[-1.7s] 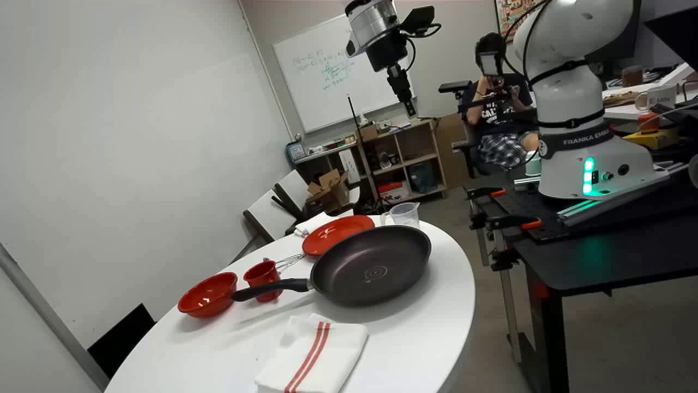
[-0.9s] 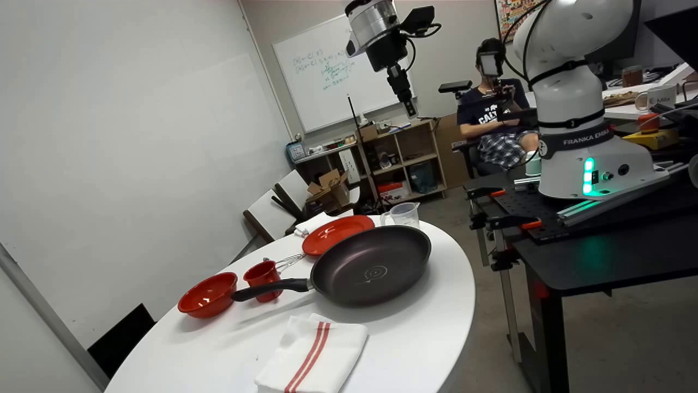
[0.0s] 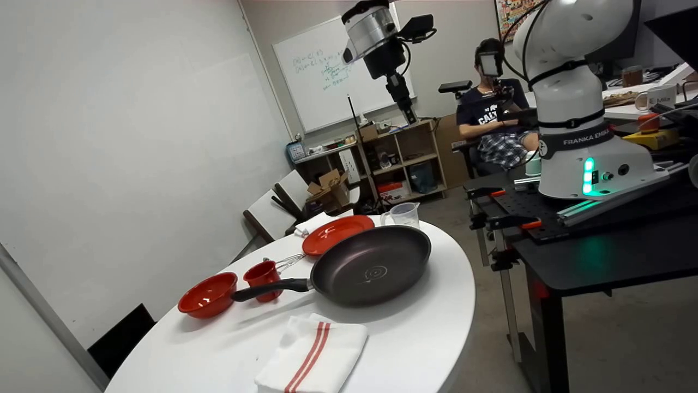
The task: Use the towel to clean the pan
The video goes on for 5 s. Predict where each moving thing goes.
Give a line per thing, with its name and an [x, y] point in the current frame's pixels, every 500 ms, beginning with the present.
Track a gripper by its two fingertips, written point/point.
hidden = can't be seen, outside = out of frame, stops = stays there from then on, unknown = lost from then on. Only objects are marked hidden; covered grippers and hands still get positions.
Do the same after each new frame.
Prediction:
gripper: [408, 119]/[412, 126] [370, 148]/[380, 159] [321, 191]/[330, 207] [294, 249]/[300, 272] [292, 285]/[293, 313] [293, 301]/[286, 332] [307, 314]/[301, 347] [320, 320]/[316, 354] [322, 326]/[319, 353] [319, 336]/[318, 344] [319, 337]/[318, 341]

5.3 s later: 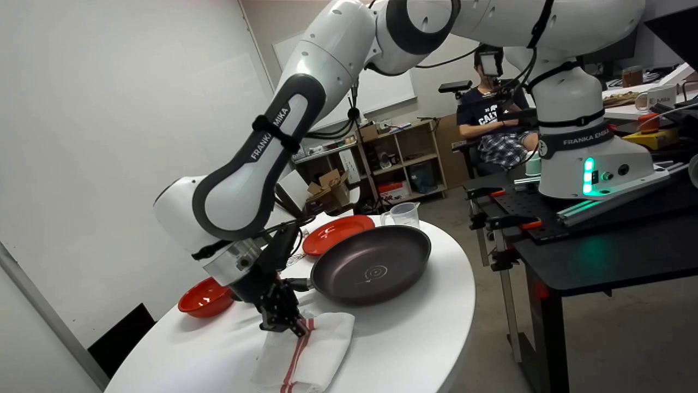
white towel with red stripes: [305, 351] [275, 290] [272, 239] [307, 205] [338, 203] [364, 230] [380, 250] [379, 257] [370, 263] [355, 271] [355, 268]
gripper: [306, 330]/[306, 333] [268, 279]/[267, 282] [264, 201]/[263, 203] [306, 169]/[304, 170] [340, 187]/[339, 189] [365, 215]/[364, 217] [378, 238]/[377, 241] [380, 247]/[380, 249] [373, 255]/[373, 258] [353, 263]/[353, 266] [355, 262]/[355, 265]

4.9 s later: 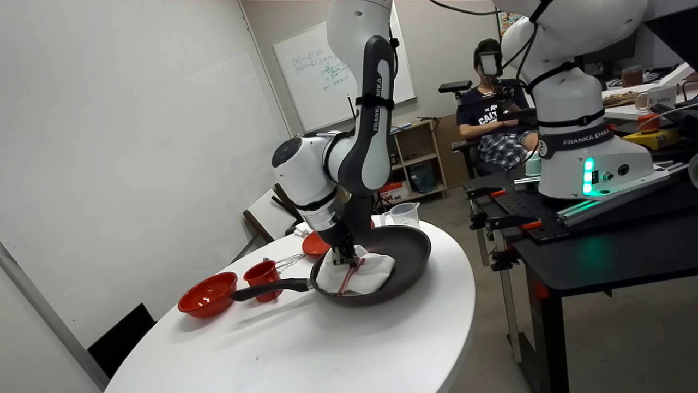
white towel with red stripes: [353, 272] [361, 259] [370, 251] [372, 256] [371, 266] [370, 277] [362, 269] [355, 260] [353, 252] [371, 246] [387, 248]
gripper: [354, 263]/[353, 266] [362, 252]/[361, 255] [370, 245]/[369, 247] [389, 249]/[388, 252] [390, 265]/[389, 267] [372, 274]/[371, 277] [353, 266]/[352, 268] [340, 252]/[340, 254] [349, 244]/[349, 246] [373, 237]/[373, 240] [393, 240]/[393, 242]

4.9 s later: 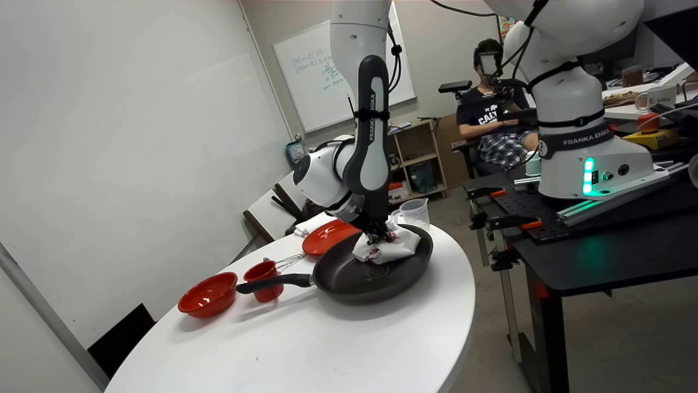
white towel with red stripes: [386, 243] [388, 260] [370, 266] [352, 266] [348, 258] [358, 255] [366, 262] [374, 270] [375, 268] [365, 254] [362, 258]
gripper: [389, 236]/[389, 239] [395, 251]/[394, 254] [373, 262]/[372, 264] [347, 259]/[347, 262] [343, 247]/[343, 250] [362, 244]/[362, 247] [390, 249]/[390, 252] [387, 268]/[386, 270] [377, 261]/[377, 263] [360, 240]/[360, 243] [362, 248]/[362, 250]

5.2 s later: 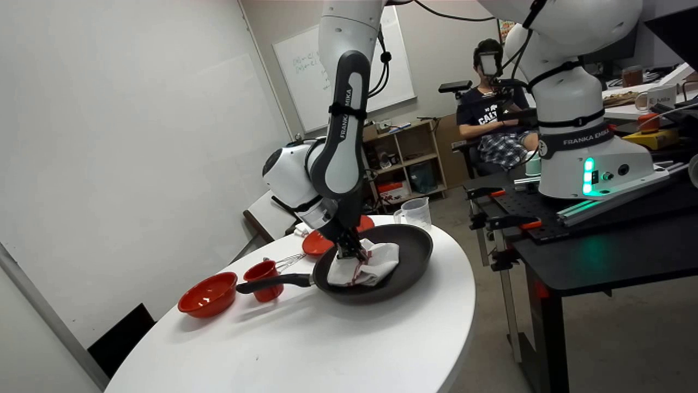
white towel with red stripes: [363, 263] [360, 272] [349, 256] [337, 238] [325, 219] [316, 246] [306, 272] [304, 308] [299, 322] [290, 341] [281, 351]
gripper: [363, 257]/[363, 259] [359, 270]/[359, 272] [356, 261]/[354, 263] [340, 220]/[339, 222] [323, 203]/[322, 205] [313, 217]/[312, 219] [304, 252]/[304, 255] [300, 291]/[300, 294] [295, 303]/[294, 306] [287, 320]/[286, 324] [281, 330]/[280, 334]

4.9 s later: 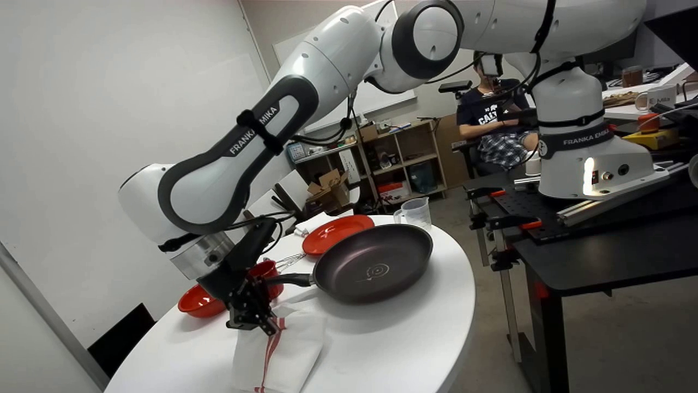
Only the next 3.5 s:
gripper: [277, 327]/[276, 331] [295, 335]/[293, 340] [291, 327]/[283, 350] [265, 303]/[247, 335] [242, 244]/[221, 269] [241, 191]/[217, 208] [258, 156]/[233, 168] [275, 143]/[251, 154]

